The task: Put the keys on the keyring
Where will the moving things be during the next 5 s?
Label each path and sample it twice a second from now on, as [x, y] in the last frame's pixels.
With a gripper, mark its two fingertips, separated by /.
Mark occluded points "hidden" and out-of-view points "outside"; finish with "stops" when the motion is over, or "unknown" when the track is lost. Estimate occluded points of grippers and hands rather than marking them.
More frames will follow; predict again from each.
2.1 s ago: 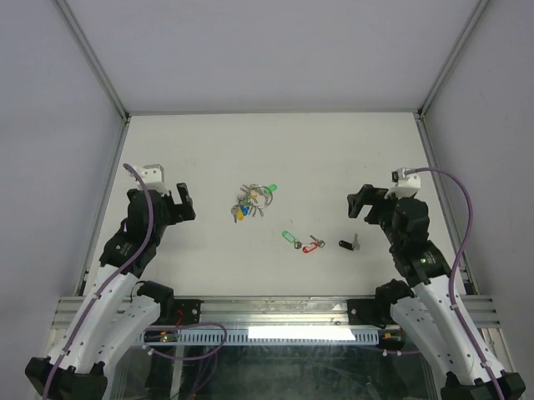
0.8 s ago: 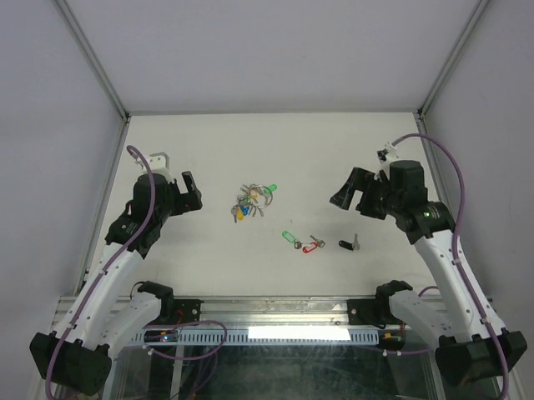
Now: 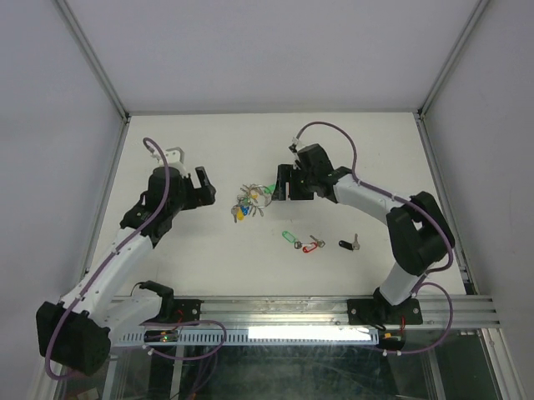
large keyring with tagged keys: [253, 201] [253, 201] [253, 201] [254, 200] [256, 198] [257, 198] [258, 197] [263, 192] [281, 171] [289, 175] [290, 194]
robot's left gripper: [187, 194]/[214, 190] [225, 195]/[241, 194] [237, 193]/[248, 193] [244, 194]/[251, 194] [252, 192]/[253, 192] [253, 191]/[254, 191] [254, 191]/[255, 191] [240, 180]/[253, 182] [216, 164]/[236, 167] [213, 167]/[237, 176] [251, 161]/[266, 185]
robot's right gripper: [273, 197]/[290, 197] [274, 190]/[288, 192] [274, 190]/[282, 192] [270, 189]/[277, 191] [265, 192]/[271, 195] [267, 192]/[270, 193] [268, 192]/[268, 192] [271, 187]/[271, 187] [289, 167]/[289, 167] [303, 172]/[303, 172] [301, 191]/[301, 191]

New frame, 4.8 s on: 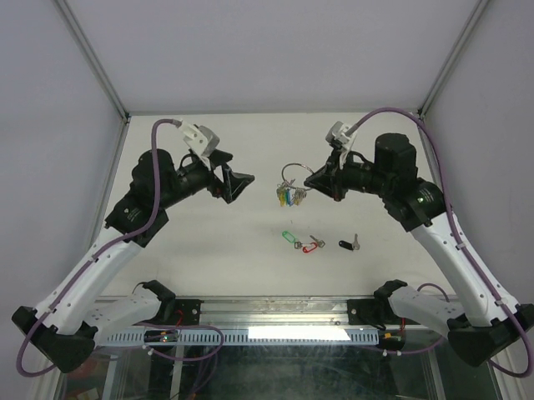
large keyring with tagged keys: [295, 185] [283, 207] [281, 210] [280, 211] [278, 202] [276, 198] [279, 208] [279, 218] stops
robot's left gripper: [234, 157]/[254, 177] [270, 176]/[276, 201] [291, 195]/[292, 205] [291, 199]/[291, 200] [283, 186]/[283, 188] [283, 184]/[284, 185] [285, 194]/[286, 196] [285, 205]/[285, 207] stops
robot's right gripper: [305, 181]/[305, 181] [294, 201]/[294, 201] [290, 205]/[290, 205] [291, 205]/[291, 204] [305, 202]/[311, 188] [310, 213]/[319, 197] [303, 236]/[306, 219] [296, 236]/[296, 215] [291, 233]/[290, 215] [286, 233]/[284, 221] [287, 230]/[286, 224]

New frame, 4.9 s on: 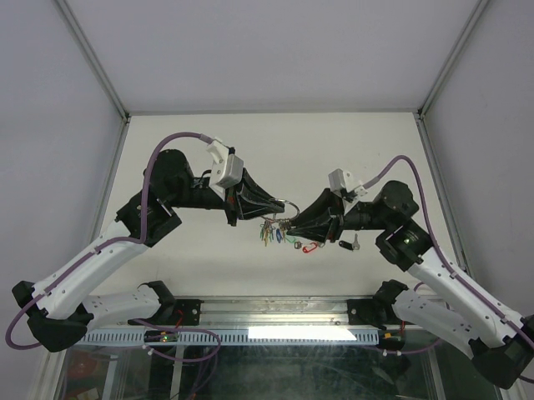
large keyring with tagged keys: [279, 220] [277, 219] [277, 219] [273, 204] [272, 199] stops
robot's left gripper: [285, 207]/[285, 209] [285, 207]/[285, 209] [285, 207]/[285, 209] [280, 188]/[281, 190] [279, 183]/[279, 185] stops
robot's right gripper: [286, 230]/[286, 224] [289, 225]/[289, 219] [291, 220]/[292, 209] [299, 213]/[307, 192] [284, 210]/[292, 194] [285, 204]/[294, 190] [284, 202]/[293, 189] [282, 200]/[291, 188] [281, 198]/[289, 187] [282, 193]/[288, 186] [277, 196]/[284, 187]

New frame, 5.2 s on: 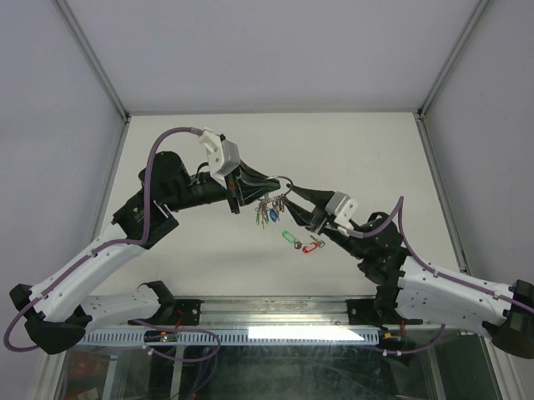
large keyring with tagged keys: [273, 199] [272, 200] [274, 199] [280, 202] [291, 207] [296, 206] [295, 210] [293, 211] [291, 211] [289, 209] [287, 204]
robot's left gripper: [280, 183]/[281, 185] [280, 183]/[281, 185] [280, 183]/[281, 185] [279, 180]/[280, 186] [273, 173]/[283, 193] [274, 174]/[288, 196] [284, 172]/[298, 193] [292, 179]/[304, 196] [293, 179]/[303, 192] [301, 189]/[302, 191] [297, 184]/[298, 185]
robot's right gripper: [278, 195]/[285, 185] [276, 193]/[283, 185] [282, 189]/[282, 189] [293, 181]/[293, 181] [301, 180]/[301, 180] [305, 177]/[305, 177] [305, 179]/[305, 179] [302, 181]/[302, 181] [300, 181]/[300, 181] stops

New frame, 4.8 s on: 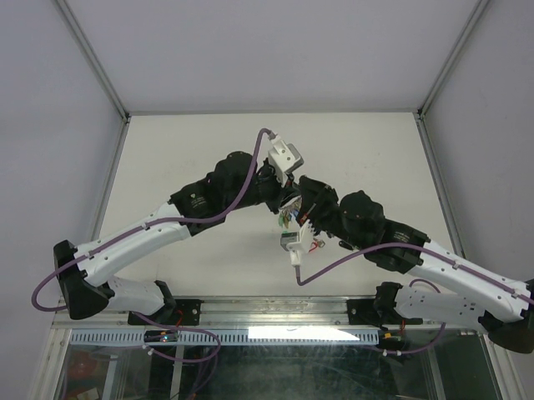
large keyring with tagged keys: [289, 208] [285, 197] [275, 198] [273, 195] [273, 196] [273, 198] [278, 201] [282, 201] [278, 197] stops
robot's left gripper: [300, 188]/[301, 190] [290, 185]/[291, 186] [281, 183]/[282, 184] [278, 180]/[279, 182] [278, 180]/[279, 182] [278, 182]/[280, 184] [264, 173]/[280, 191] [272, 165]/[289, 184] [275, 160]/[288, 174] [285, 166]/[289, 171] [285, 173]/[286, 174]
robot's right gripper: [299, 180]/[299, 179] [309, 183]/[309, 176] [311, 165]/[325, 154] [288, 166]/[301, 166] [276, 170]/[283, 172] [276, 169]/[276, 169] [283, 172]/[283, 172] [284, 161]/[284, 161] [283, 163]/[283, 163] [283, 164]/[283, 164] [286, 166]/[292, 164]

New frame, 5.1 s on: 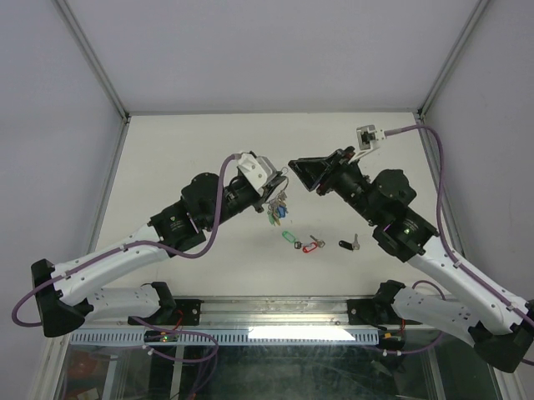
robot's right gripper: [291, 161]/[297, 159] [286, 165]/[292, 164] [287, 168]/[292, 167] [286, 171]/[289, 170] [284, 172]/[287, 171] stops

